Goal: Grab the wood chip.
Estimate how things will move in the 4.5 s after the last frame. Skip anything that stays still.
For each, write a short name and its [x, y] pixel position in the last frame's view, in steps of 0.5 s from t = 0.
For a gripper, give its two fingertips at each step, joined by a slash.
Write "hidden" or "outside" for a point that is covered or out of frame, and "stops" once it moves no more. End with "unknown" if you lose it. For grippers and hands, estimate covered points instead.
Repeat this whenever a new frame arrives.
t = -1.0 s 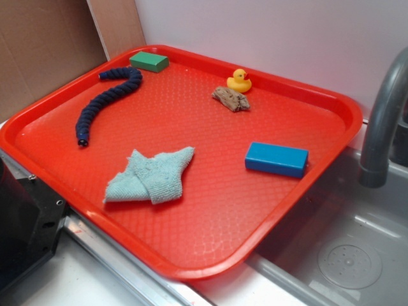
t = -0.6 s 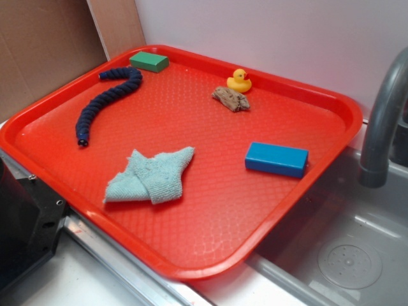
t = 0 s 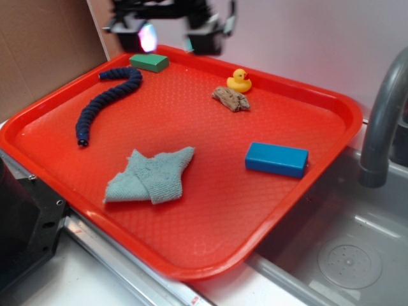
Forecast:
brown wood chip: [231, 99] [231, 99] [231, 99] [223, 99] [204, 102] [197, 105] [195, 106] [195, 107] [195, 107] [164, 107]
yellow rubber duck: [239, 81] [239, 81] [239, 81] [249, 78] [255, 79] stops
robot's right gripper: [143, 49]/[195, 49] [194, 67]/[244, 63] [214, 95]/[260, 96] [228, 102]/[263, 103] [166, 105]/[183, 105] [104, 47]/[116, 51] [146, 65]/[166, 83] [183, 103]/[205, 127] [190, 101]/[210, 119] [159, 109]/[173, 117]

